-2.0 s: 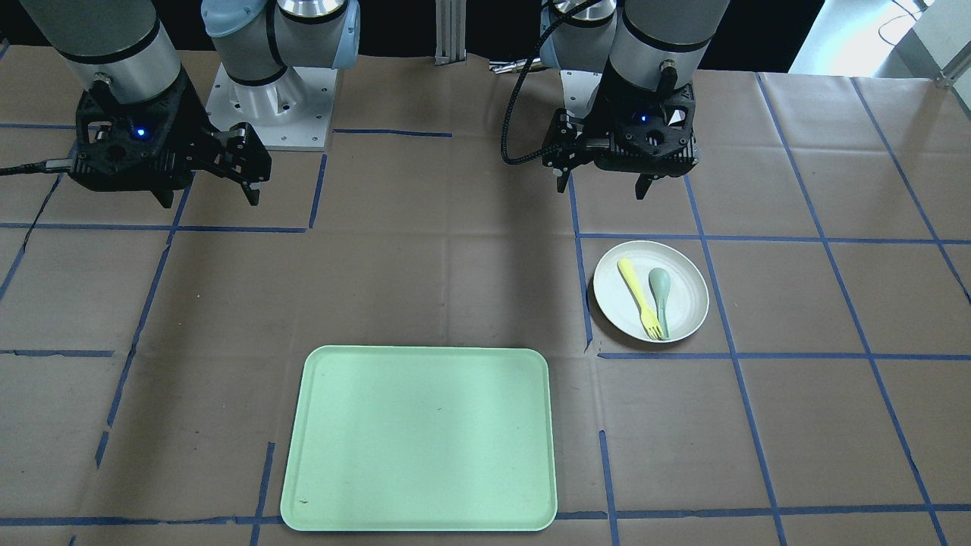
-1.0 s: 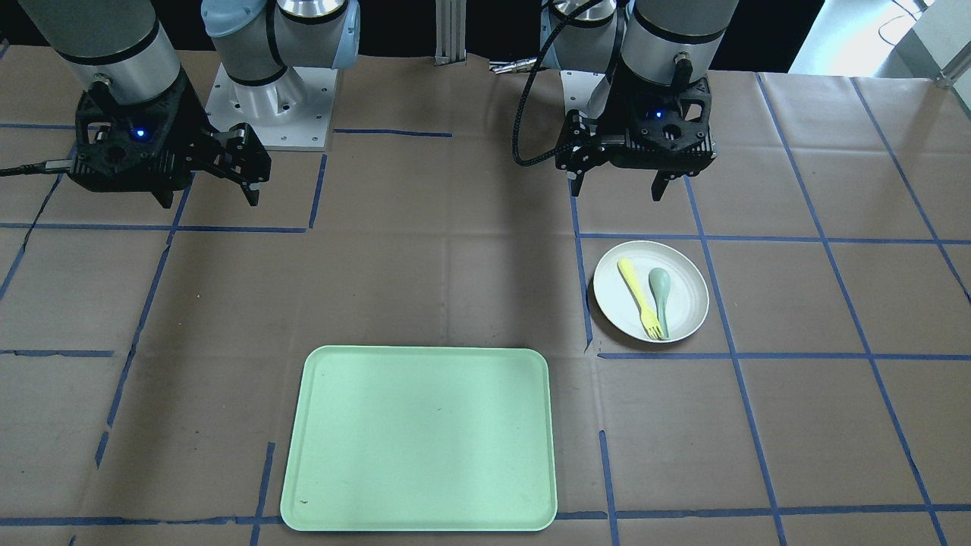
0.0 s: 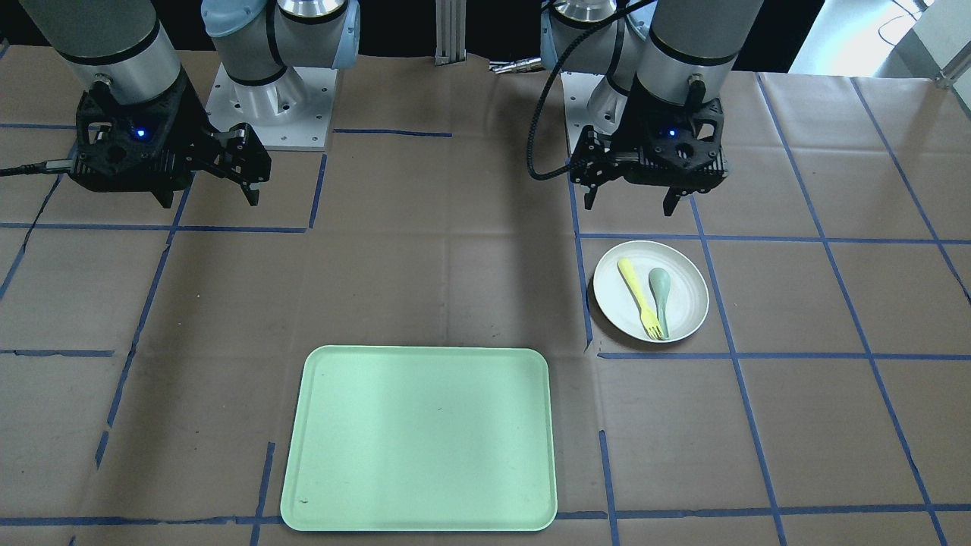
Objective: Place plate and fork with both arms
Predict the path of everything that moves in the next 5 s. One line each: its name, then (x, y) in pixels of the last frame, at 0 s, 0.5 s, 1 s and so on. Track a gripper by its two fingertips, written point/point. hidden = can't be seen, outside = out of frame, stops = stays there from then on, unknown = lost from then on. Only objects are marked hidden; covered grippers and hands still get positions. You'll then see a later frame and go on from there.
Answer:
white round plate: (651, 291) (651, 291) (651, 291) (651, 291) (651, 291) (651, 291) (651, 291) (651, 291) (650, 297) (647, 313) (639, 327)
yellow plastic fork: (639, 297) (639, 297) (639, 297) (639, 297) (639, 297) (639, 297) (639, 297) (639, 297) (641, 304) (643, 322) (634, 336)
grey-green plastic spoon: (660, 299) (660, 299) (660, 299) (660, 299) (660, 299) (660, 299) (660, 299) (660, 299) (660, 303) (660, 316) (652, 331)
robot's left gripper: (694, 226)/(628, 224) (753, 253)/(698, 257) (745, 274)/(698, 280) (732, 297)/(686, 298) (730, 308)/(685, 302) (731, 303)/(688, 299) (724, 304)/(686, 301) (713, 306)/(690, 304) (705, 308)/(695, 306) (698, 311)/(696, 311) (702, 320)/(700, 320)

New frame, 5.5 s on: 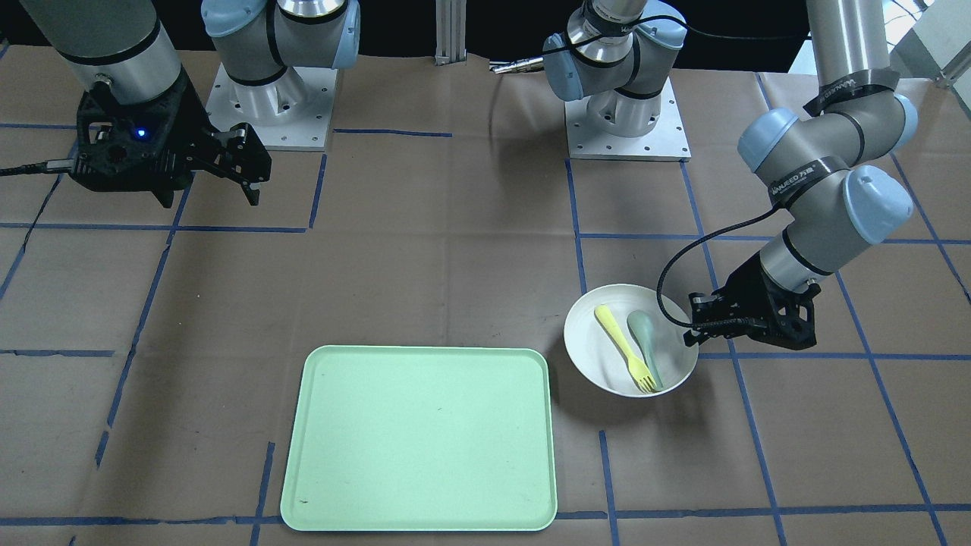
white round plate: (631, 340) (574, 381) (499, 409) (450, 425) (435, 428) (433, 426) (432, 423) (430, 419) (429, 420) (427, 428) (426, 431)
yellow plastic fork: (625, 349) (570, 389) (497, 417) (448, 432) (431, 434) (429, 431) (427, 427) (426, 424) (424, 425) (422, 433) (422, 435)
grey-green plastic spoon: (645, 344) (591, 389) (521, 420) (473, 437) (456, 439) (453, 436) (451, 434) (449, 431) (447, 432) (446, 439) (446, 441)
robot's left gripper: (688, 341)/(686, 341) (641, 388)/(638, 387) (560, 422)/(558, 421) (511, 437)/(509, 437) (498, 441)/(496, 440) (497, 439)/(495, 439) (492, 435)/(489, 435) (490, 434)/(488, 433) (488, 446)/(486, 444) (494, 453)/(480, 446) (522, 433)/(469, 412)

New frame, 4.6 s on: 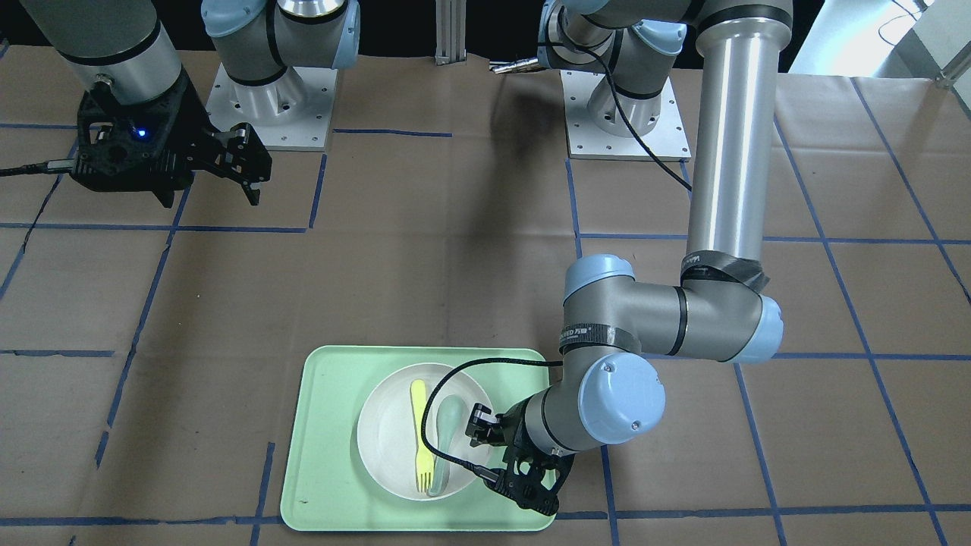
robot's left gripper: (499, 452)/(477, 441) (529, 416)/(470, 397) (543, 312)/(473, 299) (593, 194)/(521, 181) (653, 146)/(587, 139) (659, 152)/(594, 146) (664, 159)/(597, 153) (671, 172)/(604, 167) (675, 181)/(606, 174) (689, 180)/(621, 174) (697, 182)/(629, 177)
robot's right gripper: (252, 201)/(172, 203) (251, 201)/(172, 203) (251, 201)/(172, 203) (251, 202)/(171, 204) (254, 222)/(175, 223) (311, 281)/(233, 281) (411, 351)/(336, 352) (436, 382)/(368, 381) (438, 412)/(375, 412) (430, 419)/(388, 420) (423, 411)/(395, 411)

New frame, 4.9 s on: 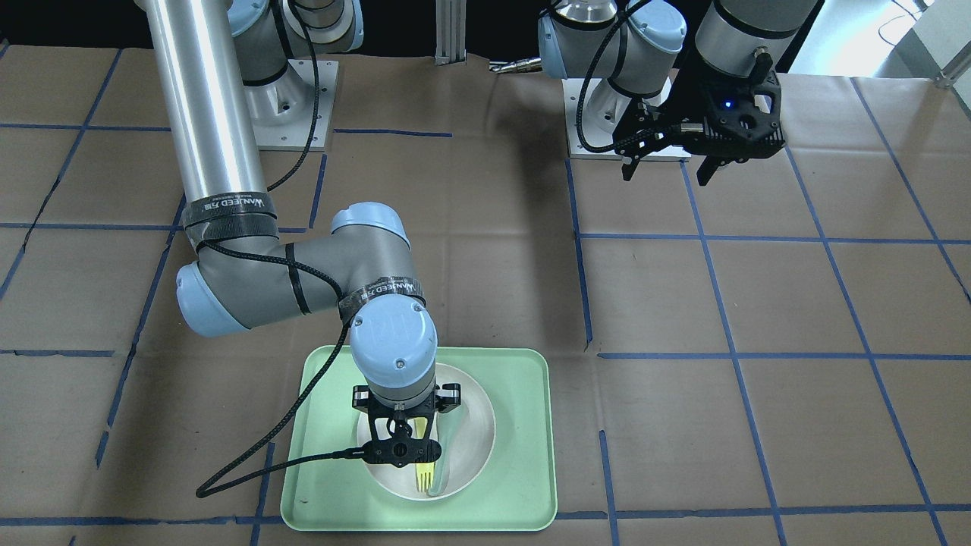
yellow plastic fork: (422, 435) (422, 435) (422, 435) (422, 435) (422, 435) (421, 436) (412, 435) (388, 427) (364, 421) (349, 426) (333, 432)
robot's right gripper: (425, 411)/(393, 412) (426, 413)/(393, 413) (426, 415)/(395, 415) (427, 416)/(396, 417) (429, 425)/(399, 425) (421, 426)/(407, 426) (420, 427)/(409, 427) (421, 413)/(408, 413) (375, 401)/(362, 400) (333, 407)/(320, 405) (329, 425)/(317, 424)

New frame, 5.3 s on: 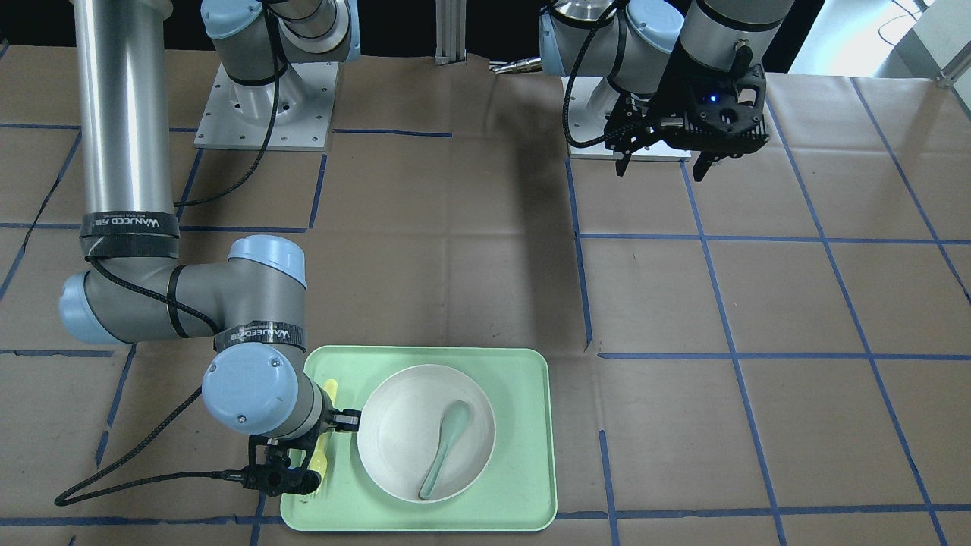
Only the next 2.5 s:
robot's right gripper: (328, 426)/(316, 424) (333, 426)/(297, 422) (309, 373)/(242, 368) (262, 271)/(190, 265) (253, 216)/(178, 209) (266, 205)/(190, 200)

